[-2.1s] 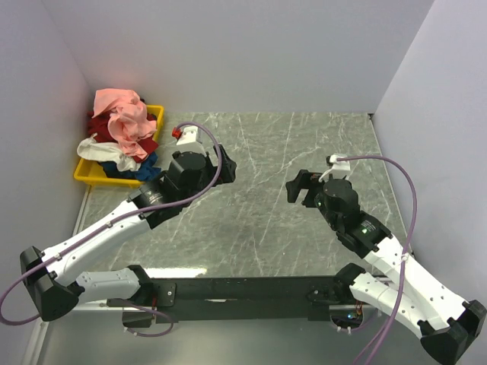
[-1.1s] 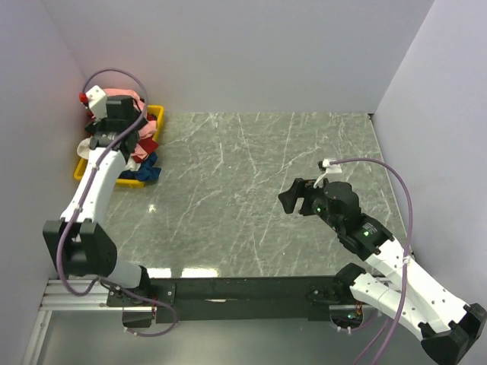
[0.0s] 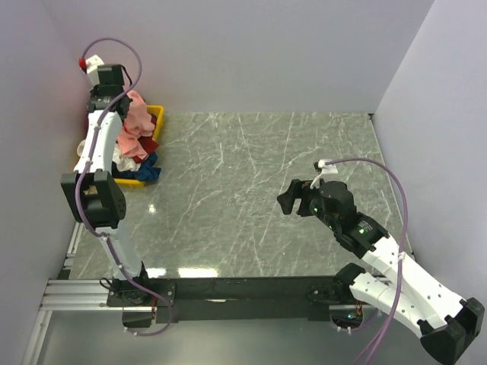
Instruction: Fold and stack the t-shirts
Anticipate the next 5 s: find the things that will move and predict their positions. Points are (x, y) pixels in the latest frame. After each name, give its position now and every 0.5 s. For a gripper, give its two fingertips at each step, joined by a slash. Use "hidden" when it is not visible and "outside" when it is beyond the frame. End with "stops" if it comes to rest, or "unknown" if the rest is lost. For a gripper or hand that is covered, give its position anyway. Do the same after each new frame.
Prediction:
pink t-shirt: (126, 119) (132, 97) (179, 107) (243, 144) (223, 151) (221, 152) (222, 152) (223, 152) (244, 148) (247, 153) (261, 134)
robot's left gripper: (116, 102)/(116, 102) (100, 38)/(100, 38) (177, 43)/(177, 43) (212, 90)/(212, 90) (198, 129)/(206, 123) (191, 168)/(196, 164) (181, 181)/(192, 173) (187, 178)/(188, 178) (180, 162)/(180, 162) (167, 158)/(167, 158) (183, 90)/(183, 90)
robot's right gripper: (278, 197)/(299, 195) (275, 191)/(296, 189) (278, 182)/(300, 181) (284, 179)/(305, 179) (273, 170)/(292, 172) (263, 165)/(276, 167) (271, 160)/(284, 165) (272, 156)/(273, 156) (303, 138)/(303, 138) (312, 138)/(312, 138) (346, 115)/(346, 115)

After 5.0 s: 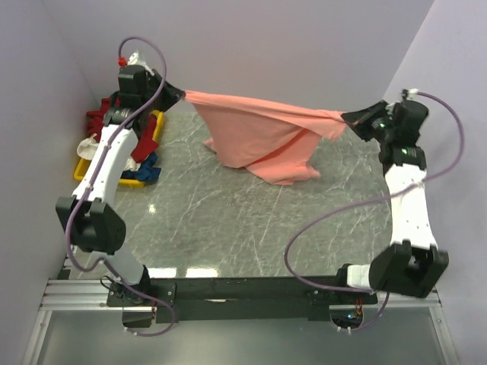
pink t-shirt: (263, 134) (230, 144) (221, 186) (221, 186) (221, 186) (221, 186) (223, 184) (241, 161) (267, 152) (282, 168) (275, 103)
robot's left gripper: (182, 93)/(182, 93) (145, 94)/(145, 94) (135, 131)/(142, 121) (176, 195)/(182, 190) (171, 223)/(179, 213) (169, 232)/(177, 222) (172, 224)/(172, 224) (162, 157)/(162, 157) (138, 116)/(138, 116) (172, 95)/(172, 95) (154, 52)/(154, 52)
robot's right gripper: (344, 115)/(344, 115) (267, 174)/(267, 174) (222, 205)/(232, 205) (299, 167)/(310, 175) (312, 185)/(322, 194) (309, 183)/(316, 192) (309, 182)/(309, 182) (337, 131)/(337, 131) (396, 98)/(396, 98) (374, 71)/(374, 71) (381, 45)/(381, 45)

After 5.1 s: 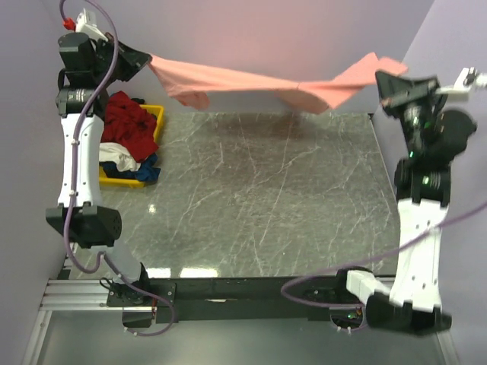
pink t-shirt: (272, 84) (259, 142) (258, 155) (258, 156) (257, 158) (254, 167) (253, 174) (253, 172) (253, 167) (253, 164) (253, 163)
robot's left gripper: (150, 56)/(150, 56) (182, 175)/(190, 167) (177, 193)/(184, 187) (174, 204)/(181, 195) (177, 204)/(177, 204) (165, 211)/(165, 211) (161, 224)/(161, 224) (166, 208)/(166, 208) (171, 186)/(171, 186) (167, 185)/(167, 185) (167, 182)/(167, 182)
robot's right gripper: (378, 71)/(378, 71) (331, 186)/(331, 186) (330, 187)/(330, 187) (333, 187)/(333, 187) (336, 191)/(336, 191) (338, 208)/(338, 208) (339, 217)/(339, 217) (334, 204)/(334, 204) (312, 170)/(312, 170) (314, 157)/(314, 157) (322, 157)/(322, 157)

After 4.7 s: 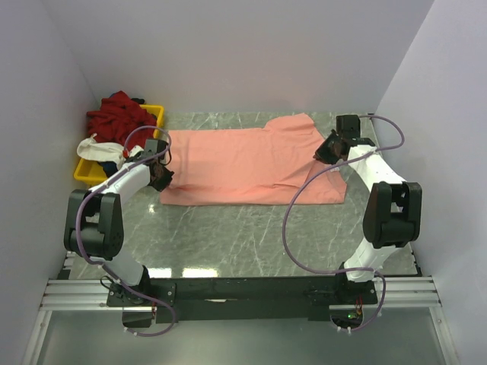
robot's left gripper: (167, 184)/(167, 184) (167, 181)/(167, 181) (161, 182)/(170, 170) (163, 202)/(172, 192) (163, 199)/(172, 189) (162, 200)/(171, 189) (160, 207)/(170, 195) (162, 208)/(170, 198) (165, 203)/(170, 195) (167, 199)/(167, 198) (164, 196)/(164, 196)
robot's right gripper: (316, 157)/(316, 157) (320, 159)/(320, 159) (318, 157)/(325, 164) (297, 174)/(304, 180) (297, 177)/(300, 180) (288, 159)/(289, 161) (285, 151)/(295, 158) (323, 181)/(331, 190) (330, 194)/(338, 204) (333, 199)/(336, 203) (339, 184)/(339, 184)

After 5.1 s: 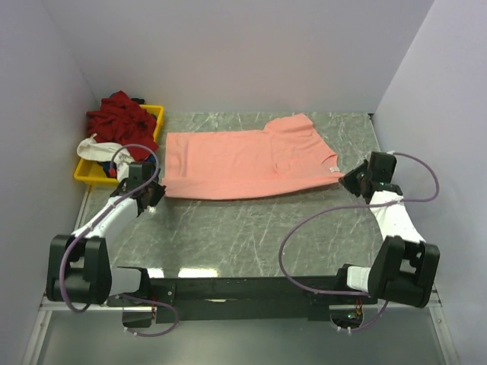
pink t-shirt: (251, 161) (254, 164) (256, 163) (269, 110) (250, 104) (253, 167) (255, 180) (254, 183) stops
robot's left gripper: (162, 193)/(162, 193) (141, 154)/(141, 154) (128, 113)/(128, 113) (151, 68)/(151, 68) (149, 105)/(149, 105) (163, 201)/(163, 201) (156, 216)/(156, 216) (148, 217)/(155, 206) (154, 157)/(159, 152) (163, 143)/(169, 140) (164, 151)/(170, 148)
robot's right gripper: (341, 179)/(341, 179) (362, 147)/(362, 147) (382, 106)/(382, 106) (372, 62)/(372, 62) (356, 112)/(356, 112) (333, 200)/(333, 200) (342, 222)/(342, 222) (342, 213)/(347, 224) (319, 157)/(326, 163) (311, 110)/(316, 115) (303, 125)/(308, 129)

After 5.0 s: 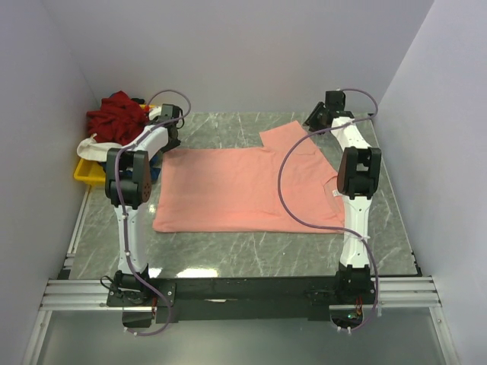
pink t-shirt: (253, 186) (253, 186) (253, 186) (253, 186) (253, 186) (253, 186) (254, 186) (254, 187) (253, 189) (252, 195) (252, 199)
robot's left gripper: (164, 151)/(170, 148) (164, 152)/(170, 149) (164, 152)/(170, 149) (164, 152)/(170, 149) (166, 152)/(171, 149) (170, 151)/(171, 150) (171, 150)/(171, 150) (167, 142)/(167, 142) (163, 147)/(163, 147) (161, 154)/(161, 154) (162, 164)/(162, 164)
robot's right gripper: (303, 125)/(308, 129) (302, 127)/(308, 131) (303, 129)/(308, 133) (303, 131)/(308, 134) (303, 134)/(306, 137) (303, 137)/(303, 137) (311, 139)/(311, 139) (315, 133)/(315, 133) (318, 148)/(318, 148) (323, 165)/(323, 165) (326, 178)/(326, 178)

